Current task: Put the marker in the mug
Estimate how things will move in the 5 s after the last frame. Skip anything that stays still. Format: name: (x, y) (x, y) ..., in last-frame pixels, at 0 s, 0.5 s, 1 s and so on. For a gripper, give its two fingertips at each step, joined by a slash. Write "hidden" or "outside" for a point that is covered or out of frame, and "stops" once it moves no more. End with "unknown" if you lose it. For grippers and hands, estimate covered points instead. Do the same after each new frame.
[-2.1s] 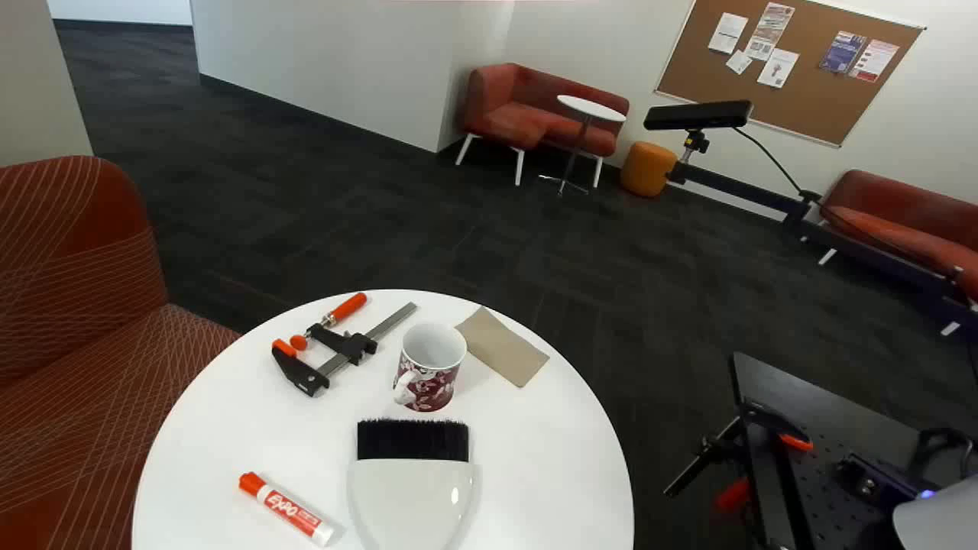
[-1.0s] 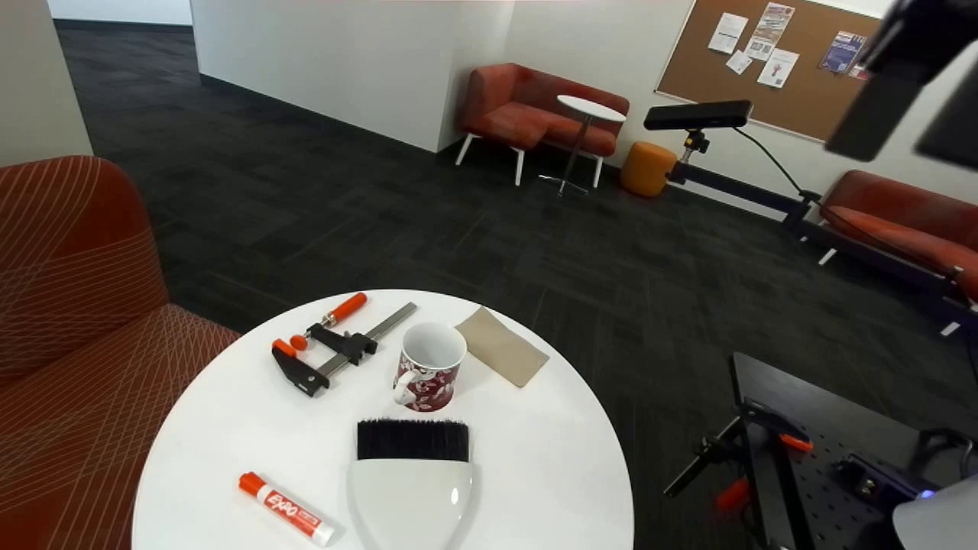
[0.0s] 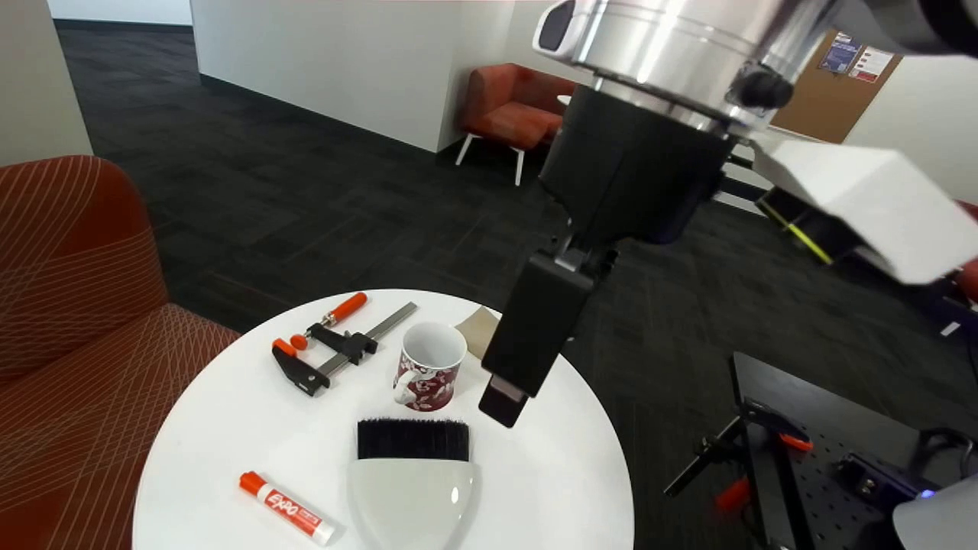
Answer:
red Expo marker: (289, 509) (289, 509) (289, 509) (289, 509) (289, 509) (289, 509) (289, 509) (289, 509) (289, 509) hidden (271, 443)
gripper: (539, 336)/(495, 406) (536, 343)/(490, 416) (458, 373)/(397, 450) (376, 399)/(304, 476) (325, 406)/(250, 476) (304, 425)/(231, 494) (297, 445)/(227, 515) (296, 448)/(228, 517) (282, 467)/(243, 506) (267, 476)/(253, 489) (253, 405)/(235, 416)

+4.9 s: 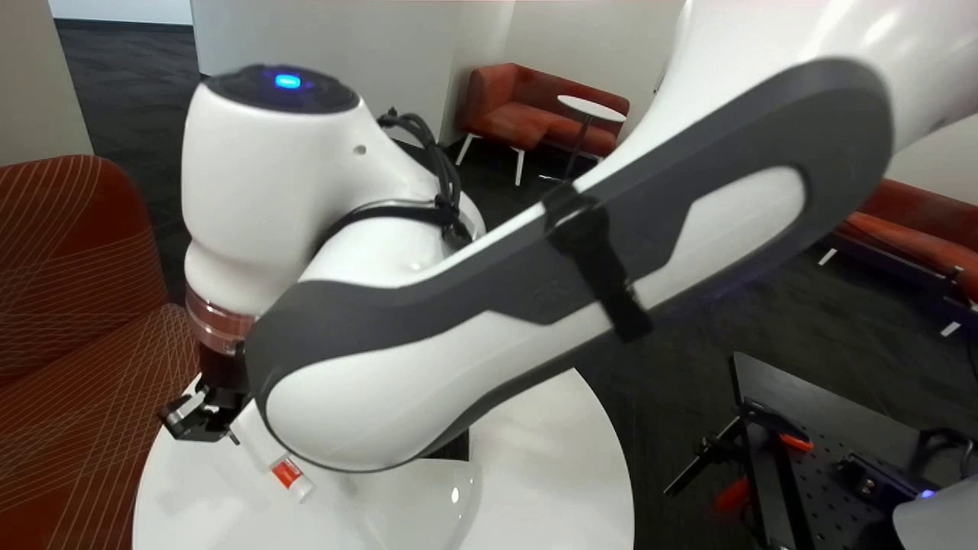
red Expo marker: (266, 457) (307, 352) (399, 287) (416, 283) (410, 255) (406, 226) hidden hidden hidden hidden hidden
gripper: (253, 421)/(236, 432) (283, 313)/(264, 321) (365, 252)/(347, 260) (383, 253)/(366, 261) (384, 208)/(367, 214) (390, 180)/(372, 183) (408, 166)/(391, 167) (435, 179)/(419, 178) (449, 215)/(434, 215) (449, 220)/(434, 219) (440, 250)/(426, 249)

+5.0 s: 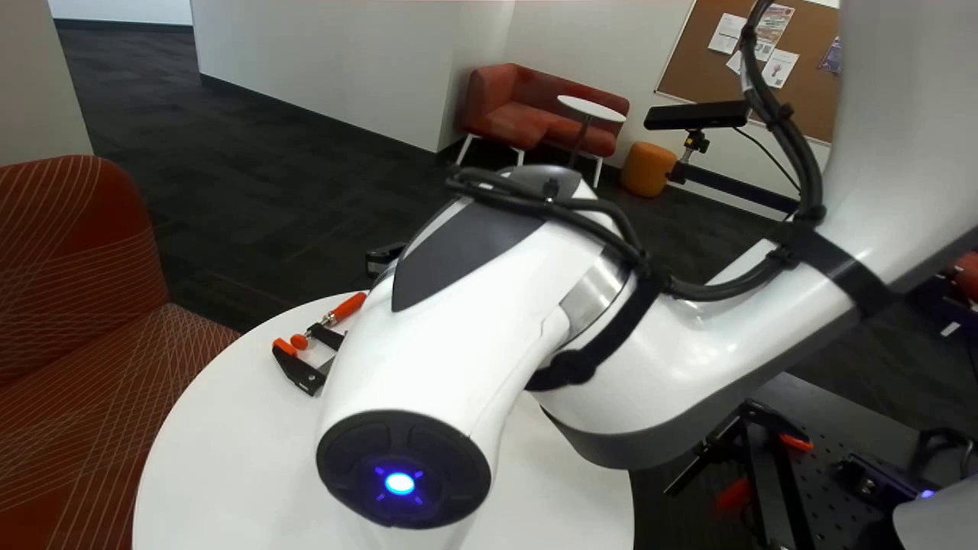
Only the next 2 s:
red Expo marker: hidden hidden (429, 324) (426, 345) hidden
gripper: (440, 250)/(426, 249) (435, 276)/(421, 275) (436, 294)/(422, 294) (438, 312)/(418, 312) (451, 301)/(396, 298)

